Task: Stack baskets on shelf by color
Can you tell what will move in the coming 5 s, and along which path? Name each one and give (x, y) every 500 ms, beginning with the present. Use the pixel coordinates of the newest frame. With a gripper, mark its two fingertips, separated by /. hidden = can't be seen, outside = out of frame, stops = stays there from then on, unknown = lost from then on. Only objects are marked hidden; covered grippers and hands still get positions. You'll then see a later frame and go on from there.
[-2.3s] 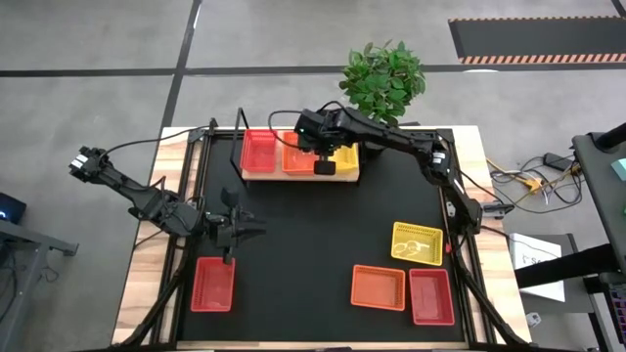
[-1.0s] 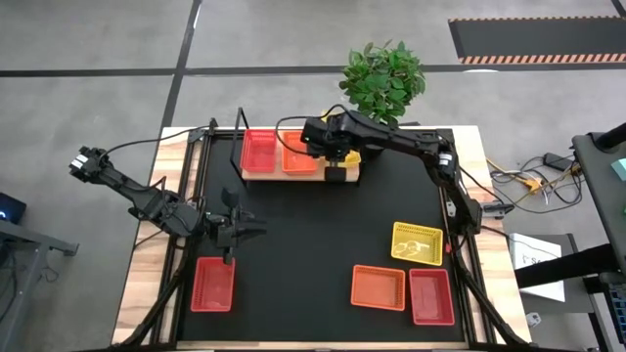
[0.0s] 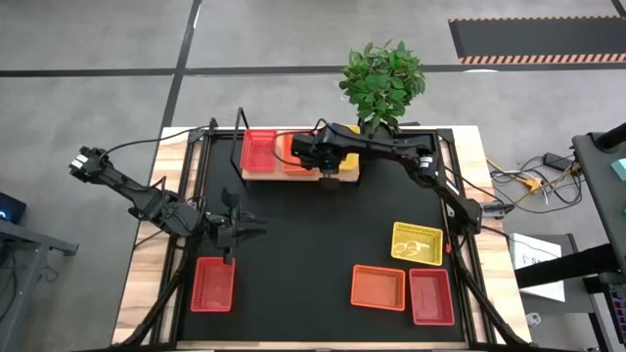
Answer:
red plastic basket: (212, 285) (212, 285) (212, 285) (212, 285) (212, 285) (212, 285) (212, 285) (212, 285) (212, 285) (212, 285) (227, 284)
left gripper: (267, 222)/(267, 232) (267, 222)/(267, 232) (267, 222)/(267, 232) (267, 222)/(267, 232) (267, 222)/(267, 232) (267, 222)/(267, 232) (270, 222)/(270, 233) (280, 256)/(278, 266) (250, 275)/(249, 286) (220, 293)/(220, 305) (227, 297)/(227, 305)
right gripper: (332, 159)/(333, 163) (331, 159)/(332, 164) (331, 159)/(332, 164) (331, 159)/(332, 165) (331, 159)/(332, 167) (325, 164)/(327, 175) (307, 216)/(311, 234) (315, 242)/(322, 259) (323, 239)/(331, 256) (331, 235)/(340, 252) (334, 235)/(343, 251)

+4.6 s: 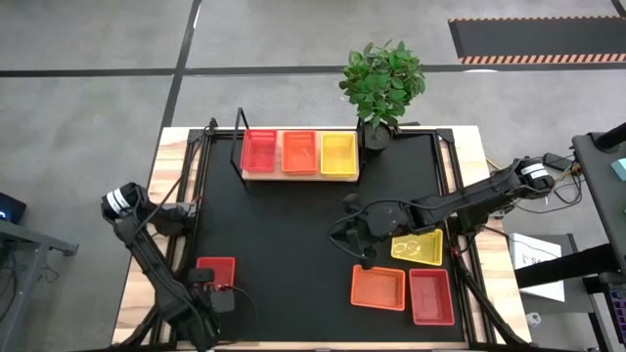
red plastic basket: (212, 285) (231, 283) (252, 273) (289, 204) (265, 144) (262, 145) stops
left gripper: (214, 297)/(214, 309) (230, 297)/(230, 304) (248, 286)/(249, 290) (279, 210)/(282, 213) (261, 160)/(263, 163) (258, 162)/(260, 165) (256, 163)/(258, 166) (256, 164)/(258, 167) stops
right gripper: (333, 235)/(341, 251) (334, 235)/(343, 251) (337, 234)/(346, 251) (346, 232)/(356, 248) (356, 231)/(368, 245) stops

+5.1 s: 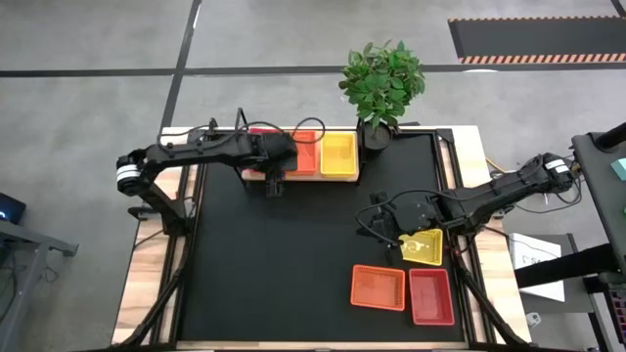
orange plastic basket: (378, 287) (378, 287) (378, 287) (378, 287) (378, 287) (378, 287) (378, 287) (378, 287) (378, 287) (369, 284) (358, 281)
left gripper: (260, 162)/(261, 171) (265, 163)/(265, 174) (273, 169)/(273, 179) (299, 201)/(299, 208) (303, 236)/(303, 241) stops
right gripper: (356, 231)/(368, 245) (356, 231)/(368, 245) (356, 231)/(367, 245) (353, 231)/(361, 244) (342, 232)/(344, 244) (337, 236)/(339, 249) (334, 241)/(337, 255) (335, 241)/(338, 256) (355, 262)/(359, 275) (356, 265)/(360, 275) (353, 265)/(355, 271)

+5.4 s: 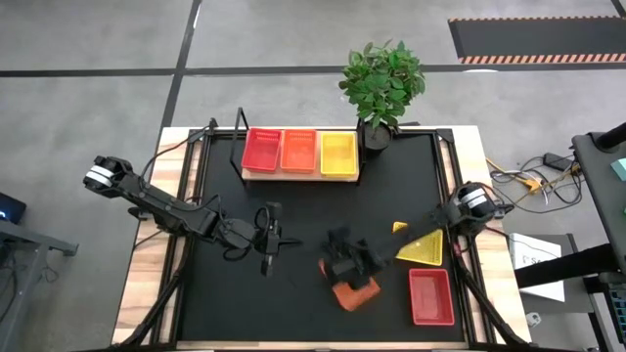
orange plastic basket: (349, 278) (327, 256) (326, 256) (326, 256) (326, 256) (326, 256) (322, 257) (319, 232) (314, 192) (301, 152) (299, 142)
left gripper: (303, 241)/(303, 244) (299, 236)/(299, 240) (278, 220)/(278, 223) (270, 217)/(270, 220) stops
right gripper: (350, 264)/(352, 268) (337, 249)/(341, 254) (331, 251)/(336, 261) (324, 264)/(327, 276) (322, 270)/(325, 281) (321, 274)/(323, 283) (319, 277)/(320, 281) (317, 253)/(318, 256) (313, 212)/(314, 216) (301, 172)/(302, 176) (299, 160)/(299, 164)

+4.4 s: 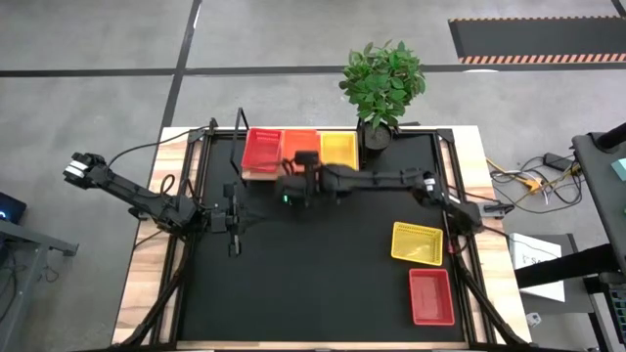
orange plastic basket: (301, 154) (299, 141) (300, 149) stops
left gripper: (268, 216)/(268, 219) (268, 216)/(268, 219) (268, 216)/(268, 219) (268, 216)/(268, 219) (268, 216)/(268, 219) (268, 216)/(268, 219) (268, 216)/(268, 219) (269, 217)/(269, 220) (272, 215)/(272, 218) (276, 213)/(276, 216) (280, 210)/(280, 213)
right gripper: (302, 175)/(303, 179) (298, 159)/(299, 163) (299, 164)/(300, 168) (299, 163)/(300, 167) (299, 163)/(300, 170) (300, 165)/(301, 176) (307, 188)/(310, 200) (339, 222)/(344, 235) (365, 238)/(367, 250) (379, 240)/(376, 249) (393, 241)/(386, 248)

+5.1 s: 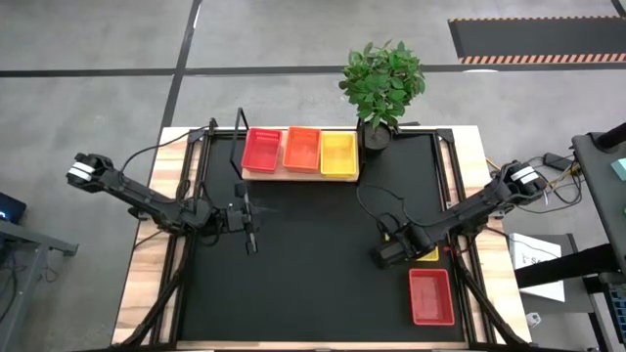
yellow plastic basket with white marks: (414, 242) (409, 241) (406, 240) (404, 239) (400, 236) (396, 233) (365, 217) (316, 191) (334, 145) (339, 146) (339, 150)
right gripper: (396, 242)/(387, 247) (390, 243)/(385, 247) (386, 243)/(383, 246) (384, 244)/(381, 247) (381, 244)/(379, 247) (379, 244)/(376, 247) (357, 232)/(355, 235) (322, 212)/(321, 215) (335, 162)/(335, 166) stops

